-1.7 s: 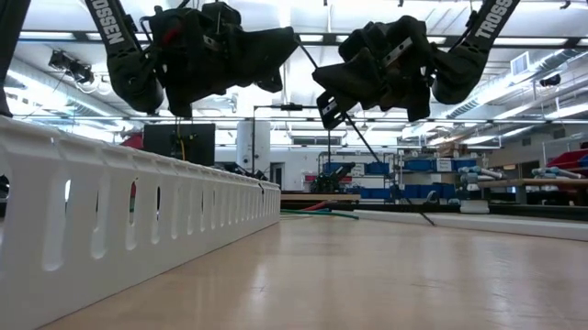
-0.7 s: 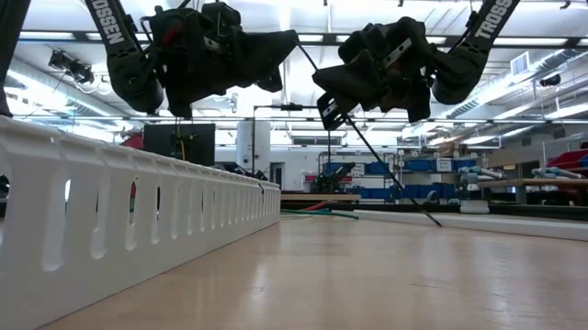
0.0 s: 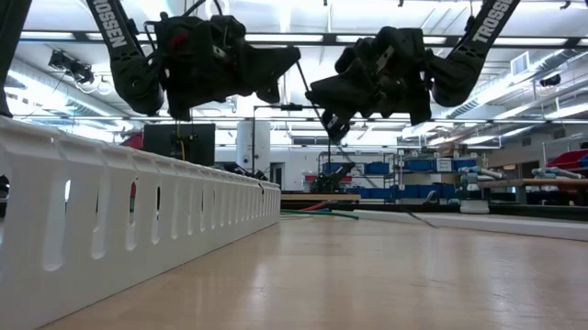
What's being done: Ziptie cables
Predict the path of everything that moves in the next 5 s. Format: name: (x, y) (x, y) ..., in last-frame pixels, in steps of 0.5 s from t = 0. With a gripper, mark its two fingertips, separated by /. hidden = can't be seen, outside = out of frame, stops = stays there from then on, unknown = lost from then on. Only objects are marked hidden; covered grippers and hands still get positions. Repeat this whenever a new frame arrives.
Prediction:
black zip tie: (336, 144) (335, 154) (333, 164) (332, 174) (312, 193) (293, 211) (285, 218) (285, 218) (285, 218) (285, 218) (301, 217)
robot's left gripper: (300, 53)/(300, 53) (299, 93)/(299, 93) (289, 115)/(289, 115) (288, 116)/(288, 116) (289, 115)/(289, 115) (257, 128)/(257, 128) (202, 128)/(202, 128) (179, 141)/(179, 141) (171, 146)/(171, 146) (173, 151)/(173, 151) (173, 151)/(173, 151)
robot's right gripper: (311, 86)/(308, 92) (303, 128)/(302, 132) (296, 132)/(298, 132) (299, 138)/(302, 137) (293, 133)/(298, 134) (300, 151)/(305, 152) (291, 162)/(295, 163) (278, 176)/(288, 179) (274, 181)/(287, 186) (285, 187)/(296, 190) (279, 216)/(291, 219)

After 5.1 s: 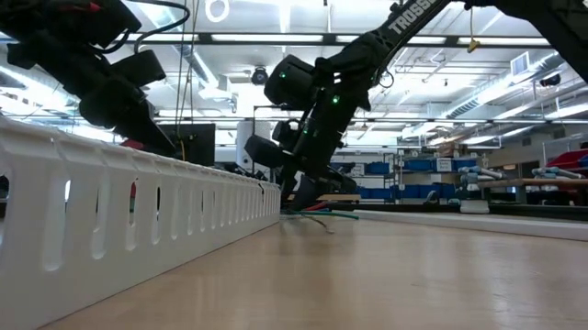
black zip tie: (305, 216) (331, 213) (362, 182) (375, 161) (361, 153) (351, 148) (345, 143) (331, 132) (318, 129) (314, 130) (309, 135)
robot's left gripper: (174, 151)/(174, 151) (174, 151)/(174, 151) (185, 138)/(185, 138) (227, 97)/(227, 96) (269, 98)/(271, 94) (270, 90)/(273, 86) (272, 93)/(273, 89) (274, 69)/(276, 61) (276, 60)/(278, 53) (292, 63)/(294, 61) (288, 68)/(290, 66)
robot's right gripper: (280, 216)/(291, 219) (277, 197)/(277, 197) (300, 151)/(301, 151) (332, 111)/(332, 111) (307, 104)/(307, 104) (309, 107)/(309, 107) (307, 101)/(307, 101) (302, 83)/(302, 83) (304, 81)/(304, 81) (305, 88)/(305, 88) (303, 94)/(303, 94)

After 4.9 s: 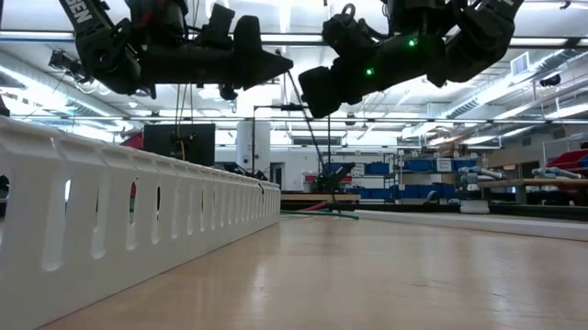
black zip tie: (311, 134) (301, 141) (292, 147) (291, 146) (291, 144) (294, 141) (296, 137) (299, 137) (302, 137) stops
robot's left gripper: (288, 67)/(291, 65) (288, 72)/(291, 70) (288, 74)/(291, 72) (288, 72)/(290, 70) (289, 71)/(291, 69) (276, 72)/(278, 69) (266, 77)/(268, 74) (269, 68)/(272, 65) stops
robot's right gripper: (303, 96)/(303, 96) (303, 94)/(303, 94) (291, 121)/(294, 120) (284, 128)/(290, 125) (276, 143)/(277, 143) (280, 131)/(280, 131) (279, 120)/(279, 120) (283, 123)/(283, 123) (285, 125)/(285, 125) (286, 124)/(286, 124) (290, 123)/(290, 123)

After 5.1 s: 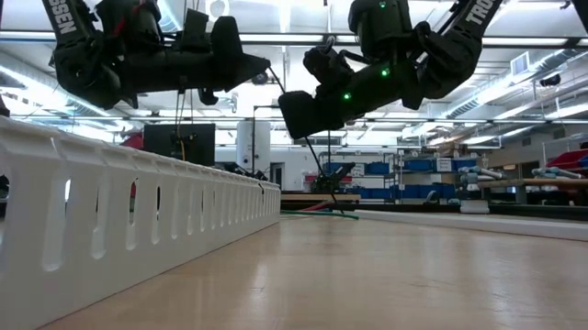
black zip tie: (305, 137) (301, 137) (300, 139) (301, 140) (303, 140) (305, 139) (306, 139) (306, 141) (301, 144) (294, 148) (290, 156)
robot's left gripper: (268, 65)/(268, 64) (268, 65)/(268, 65) (270, 72)/(270, 72) (269, 68)/(269, 68) (268, 70)/(269, 69) (267, 71)/(268, 69) (270, 70)/(271, 70) (271, 73)/(271, 73) (272, 77)/(272, 77) (263, 83)/(263, 83) (261, 78)/(261, 78)
robot's right gripper: (290, 123)/(290, 123) (285, 123)/(285, 123) (282, 123)/(282, 123) (281, 123)/(281, 123) (281, 119)/(281, 119) (283, 111)/(283, 111) (281, 108)/(281, 108) (282, 113)/(282, 113) (280, 114)/(286, 112) (289, 110)/(300, 104) (265, 108)/(272, 106)

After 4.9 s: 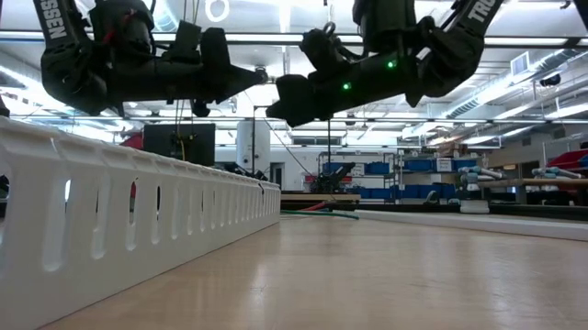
black zip tie: (289, 151) (294, 177) (298, 202) (300, 213) stops
robot's left gripper: (261, 78)/(261, 78) (268, 73)/(268, 73) (242, 76)/(242, 76) (189, 114)/(189, 114) (149, 135)/(149, 135) (149, 139)/(149, 139) (155, 134)/(155, 134) (155, 134)/(155, 134) (155, 134)/(155, 134) (164, 140)/(164, 140) (168, 137)/(168, 137)
robot's right gripper: (267, 110)/(275, 109) (251, 109)/(257, 108) (266, 153)/(266, 153) (237, 136)/(237, 136) (198, 175)/(202, 175) (213, 204)/(217, 203) (220, 207)/(220, 207) (219, 199)/(219, 199) (221, 199)/(223, 198) (222, 203)/(225, 202) (237, 219)/(237, 219)

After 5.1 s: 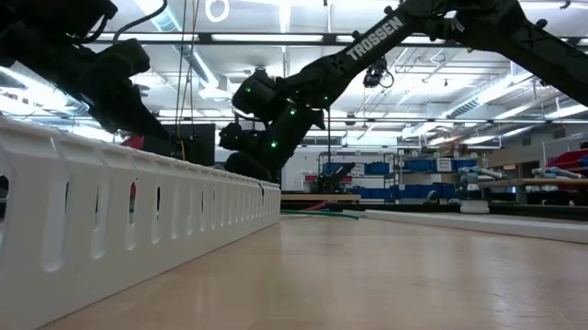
black zip tie: (296, 210) (310, 186) (367, 156) (352, 147) (336, 138) (329, 133) (332, 131) (334, 131) (337, 131) (330, 133) (329, 134)
robot's left gripper: (168, 136)/(168, 136) (174, 130)/(174, 130) (184, 127)/(184, 127) (202, 94)/(201, 90) (255, 76)/(254, 69) (280, 59)/(278, 50) (299, 58)/(296, 53) (296, 57)/(294, 53) (294, 59)/(294, 59) (298, 53)/(298, 53) (300, 59)/(297, 54)
robot's right gripper: (234, 216)/(234, 216) (255, 182)/(255, 182) (309, 126)/(309, 126) (311, 78)/(311, 78) (284, 68)/(284, 68) (295, 77)/(295, 77) (299, 79)/(299, 79) stops

